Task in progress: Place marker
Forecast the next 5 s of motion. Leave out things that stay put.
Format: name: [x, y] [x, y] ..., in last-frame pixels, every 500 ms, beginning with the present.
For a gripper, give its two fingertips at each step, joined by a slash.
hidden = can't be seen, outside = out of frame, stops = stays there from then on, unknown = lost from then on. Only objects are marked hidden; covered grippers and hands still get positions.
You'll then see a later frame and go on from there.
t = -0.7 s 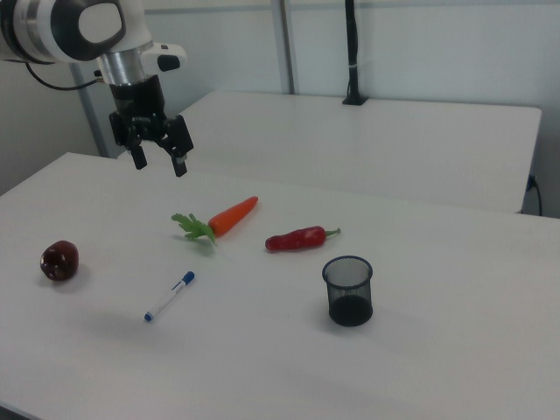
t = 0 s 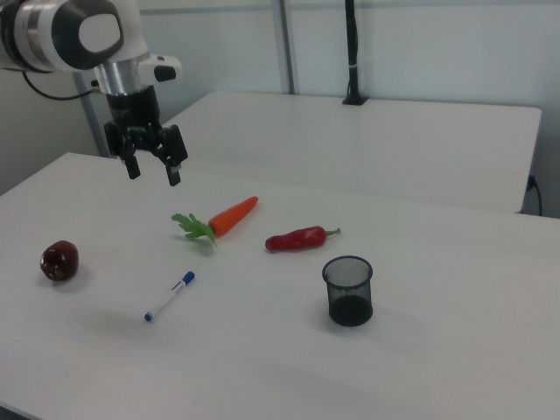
blue and white marker: [170, 297] [170, 297] [170, 297] [170, 297] [170, 297] [168, 296] [173, 286] [191, 254] [209, 223] [252, 208] [322, 211]
gripper: [174, 184]/[137, 178] [172, 224]/[136, 218] [179, 257]/[145, 251] [189, 278]/[158, 271] [182, 287]/[170, 284] [182, 288]/[173, 286] [179, 286]/[174, 284] [171, 253]/[166, 251] [192, 204]/[186, 202] [279, 191]/[273, 189] [349, 190]/[343, 188]

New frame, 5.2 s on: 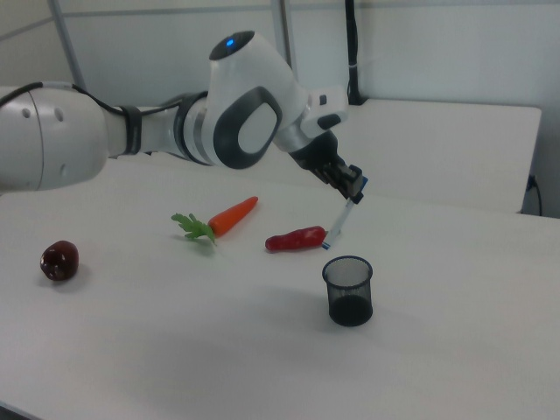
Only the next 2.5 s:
blue and white marker: [346, 213] [349, 238] [352, 262] [355, 283] stops
gripper: [358, 199]/[352, 196] [367, 227]/[361, 224] [368, 235]/[358, 231] [374, 233]/[342, 219] [314, 191]/[282, 182] [216, 171]/[182, 167]

